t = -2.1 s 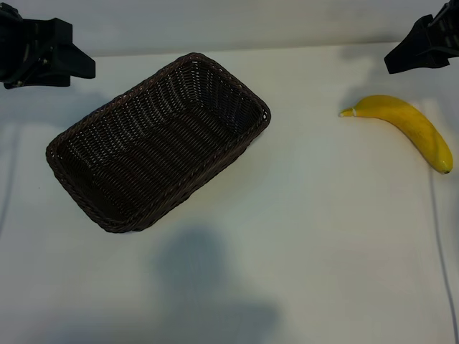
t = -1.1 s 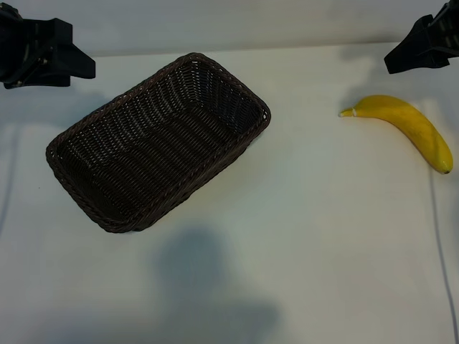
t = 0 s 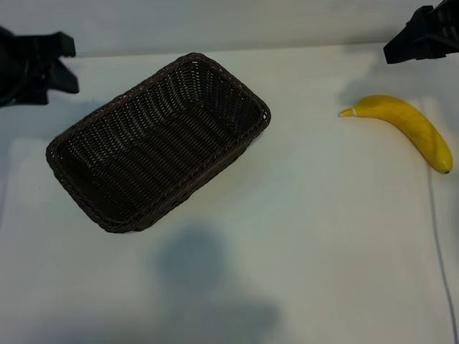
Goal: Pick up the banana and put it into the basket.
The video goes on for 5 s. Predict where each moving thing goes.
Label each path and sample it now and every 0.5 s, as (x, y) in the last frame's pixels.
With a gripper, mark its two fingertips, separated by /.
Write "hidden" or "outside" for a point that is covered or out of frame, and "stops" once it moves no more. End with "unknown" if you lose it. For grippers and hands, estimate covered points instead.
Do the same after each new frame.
dark brown wicker basket: (158, 143) (158, 143) (158, 143) (158, 143) (158, 143) (166, 144) (183, 128) (197, 119) (208, 113) (220, 108) (224, 115)
robot's left gripper: (46, 97)/(75, 87) (24, 166)/(55, 150) (45, 181)/(72, 162) (71, 191)/(95, 172) (86, 199)/(107, 181) (94, 190)/(101, 185) (98, 173)/(105, 168) (101, 90)/(109, 86) (142, 106)/(149, 103) (143, 107)/(150, 105) (147, 134)/(155, 132)
robot's right gripper: (390, 56)/(415, 53) (392, 57)/(418, 54) (394, 58)/(419, 55) (396, 60)/(421, 56) (396, 60)/(422, 56) (397, 61)/(422, 56) (397, 61)/(423, 57) stops

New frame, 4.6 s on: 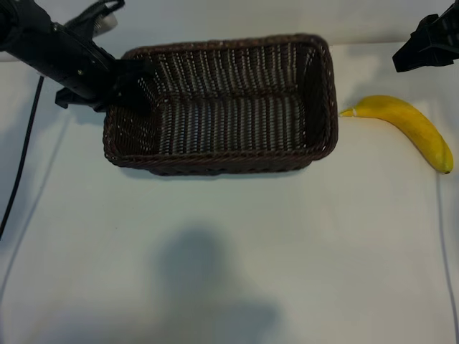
dark brown wicker basket: (223, 107) (225, 118) (227, 130) (227, 135) stops
robot's left gripper: (143, 114)/(150, 111) (148, 137)/(155, 135) (154, 135)/(161, 133) (148, 140)/(175, 132) (126, 126)/(156, 119) (92, 94)/(126, 91) (109, 87)/(141, 85) (105, 80)/(137, 80) stops
robot's right gripper: (399, 64)/(425, 59) (399, 63)/(425, 58) (400, 63)/(426, 57) (401, 63)/(427, 58) (401, 63)/(427, 58) (401, 63)/(427, 58) (402, 64)/(428, 58) (406, 66)/(432, 58) (429, 93)/outside (413, 105)/(443, 86) (407, 119)/(434, 100)

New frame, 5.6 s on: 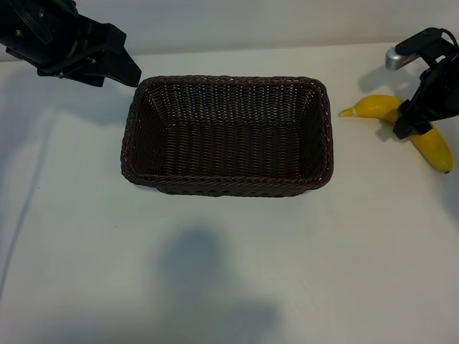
yellow banana: (407, 125) (405, 127) (404, 127) (411, 97) (416, 64) (417, 38) (399, 28) (359, 36) (323, 54) (286, 73) (258, 90)
robot's right gripper: (402, 134)/(427, 117) (403, 136)/(418, 126) (402, 137)/(418, 127) (413, 95)/(430, 85) (421, 81)/(439, 71) (418, 46)/(436, 37) (399, 36)/(416, 24) (356, 45)/(371, 32) (305, 66)/(318, 49) (270, 89)/(277, 68) (262, 94)/(264, 71)

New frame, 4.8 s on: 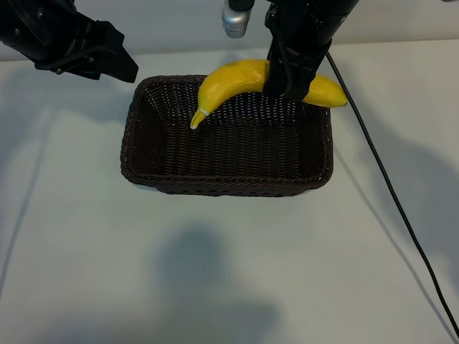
yellow banana: (264, 84) (248, 100) (235, 115) (227, 126) (219, 141) (215, 138) (220, 140) (226, 143) (232, 145) stops
robot's right gripper: (269, 92)/(272, 69) (254, 98)/(255, 75) (241, 123)/(241, 102) (232, 134)/(233, 115) (222, 148)/(222, 129) (219, 147)/(220, 127) (223, 144)/(226, 125) (228, 146)/(233, 122) (232, 118)/(238, 92) (249, 86)/(260, 60) (280, 38)/(296, 12)

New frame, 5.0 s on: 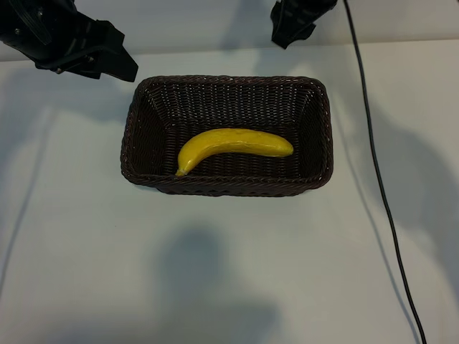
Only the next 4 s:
robot's right gripper: (279, 40)/(295, 14) (280, 19)/outside (301, 35)/(323, 11) (329, 49)/(353, 27) (313, 47)/(337, 27) stops

